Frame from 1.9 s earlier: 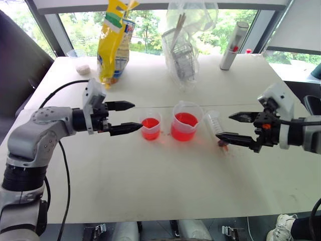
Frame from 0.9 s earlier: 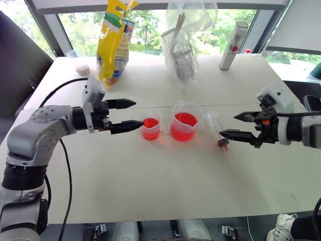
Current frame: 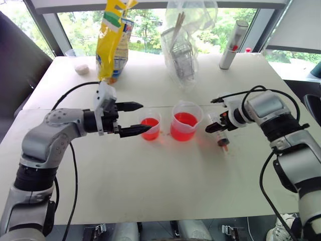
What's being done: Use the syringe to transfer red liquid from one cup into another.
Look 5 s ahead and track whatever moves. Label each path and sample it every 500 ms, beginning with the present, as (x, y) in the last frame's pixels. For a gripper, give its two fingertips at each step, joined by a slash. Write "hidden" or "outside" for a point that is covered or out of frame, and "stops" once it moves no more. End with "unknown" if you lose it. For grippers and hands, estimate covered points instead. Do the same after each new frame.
clear plastic syringe: (217, 129) (222, 129) (215, 48) (201, 71) (187, 93) (185, 99) (185, 99) (186, 96) (185, 96) (178, 97) (166, 94)
left gripper: (144, 106)/(152, 127) (143, 105)/(152, 126) (149, 83)/(158, 104) (164, 75)/(174, 95) (180, 67)/(189, 86) (189, 71)/(195, 79) (190, 72)/(195, 77) (191, 66)/(196, 70) (190, 60)/(196, 66) (179, 42)/(190, 61) (155, 41)/(168, 59)
right gripper: (210, 128)/(205, 130) (215, 125)/(211, 127) (220, 40)/(203, 48) (206, 64)/(190, 70) (192, 88)/(178, 93) (190, 93)/(175, 98) (190, 93)/(176, 98) (191, 93)/(177, 97) (190, 94)/(176, 99) (183, 95)/(170, 101) (171, 92)/(157, 99)

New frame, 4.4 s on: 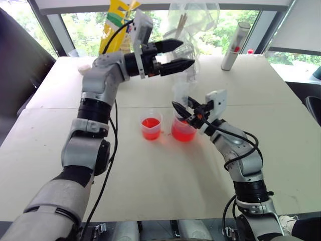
clear plastic syringe: (181, 98) (168, 95) (156, 91) (146, 88) (147, 89) (146, 93) (144, 97) (142, 96) (144, 88) (152, 78) (188, 64)
left gripper: (184, 43)/(195, 61) (160, 41)/(172, 59) (136, 40)/(149, 57) (119, 34)/(133, 51) (138, 48)/(145, 58) (148, 60)/(151, 66) (146, 66)/(150, 73) (146, 68)/(149, 74) (144, 65)/(152, 78) (130, 69)/(142, 84) (126, 83)/(137, 98)
right gripper: (186, 96)/(172, 102) (173, 93)/(159, 99) (161, 90)/(147, 97) (151, 87)/(137, 94) (152, 87)/(138, 95) (151, 90)/(138, 97) (148, 91)/(134, 100) (145, 89)/(132, 98) (149, 82)/(135, 90) (157, 73)/(142, 80) (190, 60)/(177, 66)

